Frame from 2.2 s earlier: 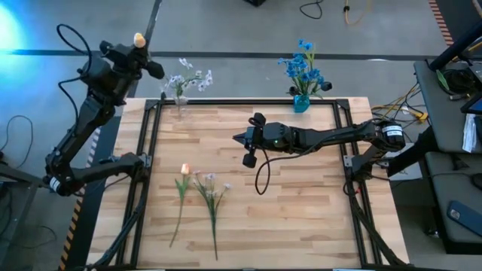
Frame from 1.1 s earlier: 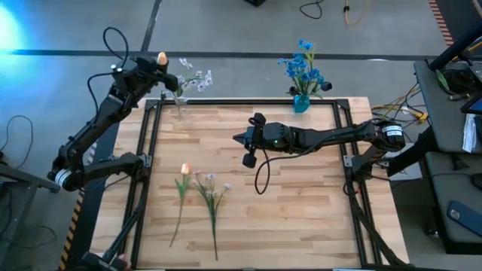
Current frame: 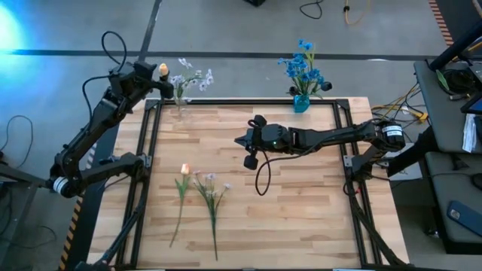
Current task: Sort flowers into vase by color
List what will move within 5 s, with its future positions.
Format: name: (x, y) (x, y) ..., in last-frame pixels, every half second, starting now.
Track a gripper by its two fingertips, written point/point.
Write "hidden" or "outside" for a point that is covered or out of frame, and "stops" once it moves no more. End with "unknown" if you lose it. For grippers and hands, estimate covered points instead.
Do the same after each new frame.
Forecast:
robot's left gripper: (157, 66)/(168, 72) (157, 68)/(168, 74) (155, 65)/(168, 73) (158, 65)/(170, 73) (165, 62)/(166, 62) (167, 61)/(173, 65) (181, 98)/(181, 98) (195, 138)/(195, 138) (197, 157)/(197, 157) (189, 175)/(189, 175) (182, 184)/(186, 187)
robot's right gripper: (235, 140)/(235, 140) (235, 141)/(235, 140) (236, 141)/(236, 141) (236, 141)/(236, 141) (236, 142)/(236, 142) (237, 142)/(237, 142) (239, 148)/(239, 148) (245, 147)/(245, 147) stops

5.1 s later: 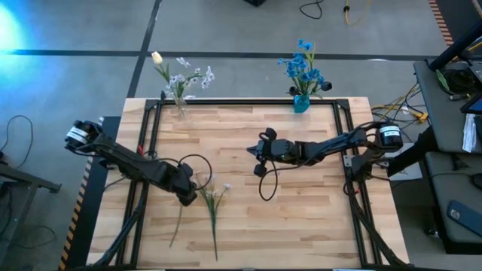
peach tulip: (181, 200) (182, 191) (183, 173) (172, 141) (156, 116) (161, 117) (169, 118) (158, 98) (153, 88) (157, 89) (163, 87)
robot's left gripper: (181, 184)/(186, 190) (179, 187)/(184, 193) (186, 179)/(186, 179) (181, 129)/(181, 129) (146, 101)/(146, 101) (165, 115)/(165, 115) (176, 121)/(176, 121) (168, 92)/(168, 93) (152, 85)/(152, 85) (154, 84)/(154, 84) (157, 78)/(157, 78)

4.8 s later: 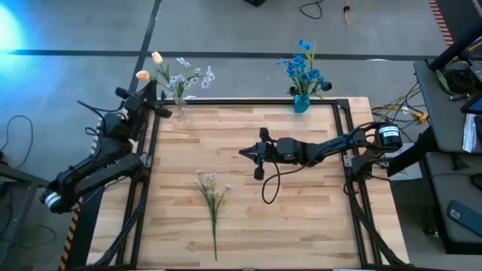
peach tulip: (160, 87) (167, 87) stops
robot's left gripper: (156, 80)/(156, 80) (162, 78)/(162, 78) (166, 77)/(166, 77) (164, 80)/(168, 81) (162, 83)/(171, 87) (168, 97)/(176, 102) (187, 125)/(189, 128) (189, 134)/(189, 134) stops
robot's right gripper: (239, 152)/(239, 152) (239, 152)/(239, 152) (239, 152)/(239, 152) (239, 152)/(239, 152) (239, 152)/(239, 152) (239, 153)/(239, 153) (239, 173)/(239, 172) (225, 196)/(228, 189) (215, 207)/(221, 198) (212, 209)/(217, 201) (214, 197)/(214, 197)

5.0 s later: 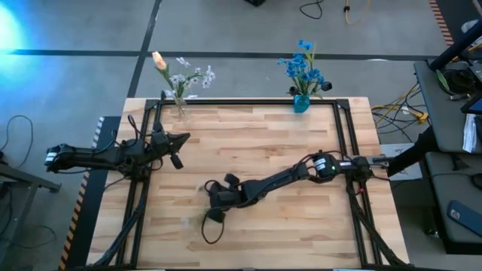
white flower sprig: (215, 200) (218, 185) (219, 185) (217, 179) (214, 171) (211, 162) (209, 148) (195, 151) (185, 153) (182, 154) (178, 156)
robot's left gripper: (190, 134)/(190, 134) (193, 142)/(193, 142) (193, 147)/(193, 147) (194, 147)/(194, 147) (193, 147)/(193, 147) (184, 147)/(184, 147) (187, 157)/(187, 157) (193, 155)/(193, 159) (198, 155)/(198, 160) (206, 157)/(206, 162) (207, 161)/(206, 166)
robot's right gripper: (214, 197)/(214, 197) (218, 176)/(219, 174) (227, 188)/(228, 177) (227, 184)/(228, 180) (221, 180)/(221, 180) (222, 167)/(222, 167) (222, 151)/(222, 151) (204, 156)/(204, 156) (196, 155)/(196, 155) stops

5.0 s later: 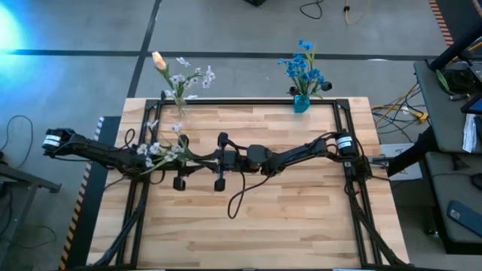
white flower sprig: (178, 156) (178, 157) (179, 156) (180, 156) (181, 156) (183, 154) (189, 149) (183, 136) (174, 111) (168, 90) (168, 81)
robot's left gripper: (207, 161)/(206, 166) (204, 163)/(203, 169) (204, 160)/(204, 165) (204, 158)/(203, 164) (205, 159)/(205, 165) (209, 160)/(209, 160) (210, 147)/(210, 147) (204, 137)/(204, 137) (188, 110)/(188, 110) (174, 91)/(174, 91) (176, 84)/(176, 84)
robot's right gripper: (196, 156)/(196, 156) (196, 156)/(196, 156) (197, 156)/(197, 156) (197, 157)/(197, 157) (197, 157)/(197, 157) (196, 159)/(197, 157) (202, 148)/(205, 137) (215, 147)/(215, 146) (231, 154)/(231, 154) stops

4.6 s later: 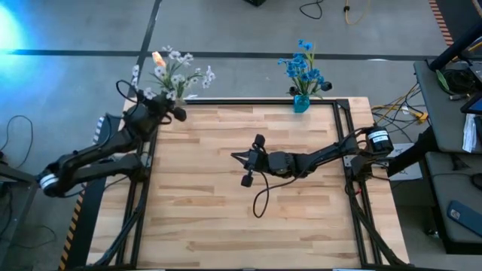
robot's left gripper: (174, 89)/(174, 89) (177, 84)/(177, 84) (178, 84)/(178, 84) (174, 84)/(179, 86) (169, 83)/(176, 85) (170, 88)/(177, 91) (161, 83)/(172, 88) (154, 79)/(166, 84) (152, 74)/(164, 79) (161, 84)/(166, 87) (156, 92)/(168, 99)

